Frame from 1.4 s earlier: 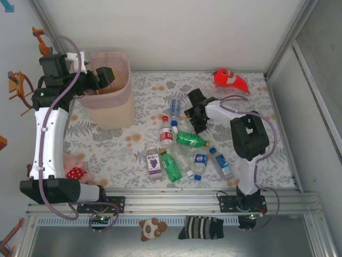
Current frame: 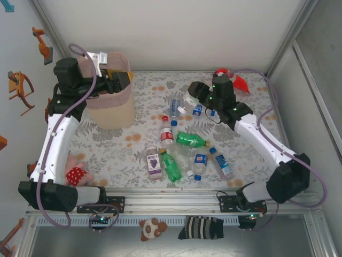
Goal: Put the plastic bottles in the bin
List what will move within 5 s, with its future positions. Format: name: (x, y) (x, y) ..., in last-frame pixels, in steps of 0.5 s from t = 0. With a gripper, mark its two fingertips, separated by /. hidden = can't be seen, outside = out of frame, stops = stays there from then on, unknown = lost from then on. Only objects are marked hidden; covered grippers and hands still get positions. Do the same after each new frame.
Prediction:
clear bottle with white cap and green-white label: (188, 103) (186, 102) (184, 102) (182, 102) (172, 89) (163, 77) (143, 75) (119, 76) (107, 79) (111, 85) (113, 88)
robot's left gripper: (124, 72)/(133, 76) (150, 75)/(154, 89) (179, 96)/(174, 119) (189, 110)/(182, 127) (188, 111)/(182, 127) (169, 88)/(172, 101) (116, 64)/(129, 69) (99, 70)/(112, 70) (103, 86)/(115, 84) (104, 93)/(118, 90) (101, 87)/(116, 84)
robot's right gripper: (191, 87)/(200, 95) (181, 93)/(188, 85) (180, 113)/(181, 96) (179, 114)/(180, 96) (180, 117)/(181, 95) (193, 107)/(204, 87) (194, 103)/(206, 85) (194, 103)/(206, 85) (193, 103)/(205, 86) (191, 102)/(204, 86) (190, 101)/(203, 87)

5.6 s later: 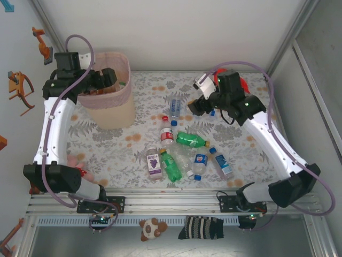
Pepsi bottle with blue cap: (200, 111) (200, 111) (200, 111) (200, 110) (201, 109) (200, 102) (195, 89) (188, 83) (184, 81) stops
robot's left gripper: (98, 79)/(114, 76) (101, 82)/(117, 79) (101, 81)/(117, 78) (103, 80)/(119, 77) (108, 80)/(122, 77) (121, 75)/(133, 75) (141, 68)/(149, 74) (170, 76)/(172, 90) (184, 84)/(183, 101) (189, 86)/(189, 102) (189, 87)/(189, 99)
robot's right gripper: (190, 103)/(202, 91) (192, 109)/(200, 98) (190, 111)/(197, 99) (189, 114)/(194, 106) (190, 113)/(195, 107) (189, 101)/(195, 95) (187, 88)/(192, 81) (180, 83)/(184, 73) (177, 79)/(181, 71) stops

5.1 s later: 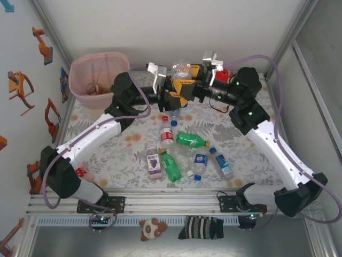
Pepsi bottle with blue cap: (182, 82) (177, 82) (147, 78) (117, 74) (95, 72) (100, 80) (105, 88) (105, 88) (105, 88) hidden (105, 88)
robot's left gripper: (189, 88)/(189, 99) (183, 87)/(184, 97) (151, 71)/(159, 78) (106, 70)/(117, 72) (90, 76)/(100, 75) (93, 91)/(103, 89) (92, 96)/(106, 93) (89, 89)/(104, 85) (101, 78)/(117, 76) (138, 75)/(154, 78) (162, 92)/(176, 94)
robot's right gripper: (174, 81)/(179, 72) (180, 84)/(190, 70) (187, 86)/(199, 73) (187, 87)/(199, 74) (187, 88)/(199, 75) (187, 89)/(200, 76) (188, 89)/(200, 76) (189, 92)/(202, 80) (194, 95)/(209, 88) (209, 99)/(224, 97) (217, 101)/(233, 101)

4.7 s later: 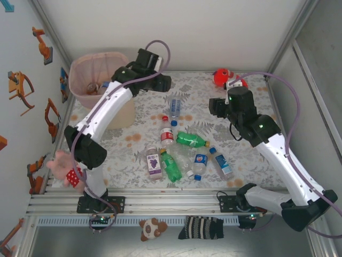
clear water bottle with pale blue label: (175, 109) (175, 109) (175, 109) (175, 108) (174, 108) (175, 99) (164, 76) (135, 62) (112, 65) (114, 82) hidden
robot's left gripper: (152, 80)/(167, 83) (167, 96)/(181, 98) (171, 105)/(183, 106) (171, 109)/(182, 110) (172, 109)/(181, 110) (173, 98)/(182, 100) (162, 73)/(172, 74) (129, 57)/(140, 57) (106, 63)/(116, 60) (115, 82)/(123, 79) (116, 90)/(126, 86)

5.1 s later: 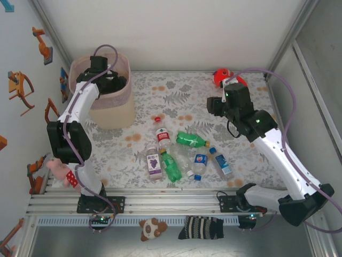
robot's left gripper: (116, 90)/(126, 87) (112, 86)/(125, 82) (107, 79)/(120, 74) (121, 83)/(135, 81) (138, 93)/(153, 93) (121, 88)/(137, 87) (122, 82)/(138, 82) (149, 93)/(165, 94) (155, 118)/(170, 117) (158, 130)/(172, 128) (158, 132)/(170, 129)
robot's right gripper: (211, 100)/(224, 100) (211, 100)/(224, 99) (210, 102)/(223, 101) (211, 109)/(224, 108) (212, 115)/(225, 114) (212, 116)/(225, 114) (214, 114)/(227, 113) (215, 114)/(227, 112) (214, 113)/(227, 112) (212, 114)/(225, 112) (211, 113)/(224, 112)

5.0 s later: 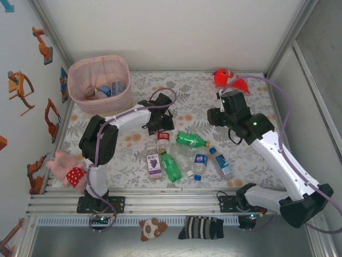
clear bottle with red label and cap: (163, 134) (163, 134) (164, 119) (154, 83) (127, 66) (103, 72) (99, 82) (102, 88) stops
robot's left gripper: (157, 132)/(170, 129) (158, 134)/(169, 132) (159, 118)/(170, 117) (150, 84)/(161, 84) (123, 69)/(135, 68) (92, 69)/(104, 67) (95, 84)/(107, 82) (96, 94)/(111, 92) (92, 89)/(109, 86) (91, 82)/(108, 77) (98, 80)/(112, 74)
robot's right gripper: (211, 113)/(224, 112) (211, 113)/(224, 112) (212, 113)/(224, 111) (212, 111)/(224, 110) (210, 109)/(223, 107) (208, 107)/(220, 106) (207, 106)/(220, 105) (207, 106)/(220, 105) (207, 106)/(220, 105) (200, 115)/(211, 111) (188, 136)/(196, 126)

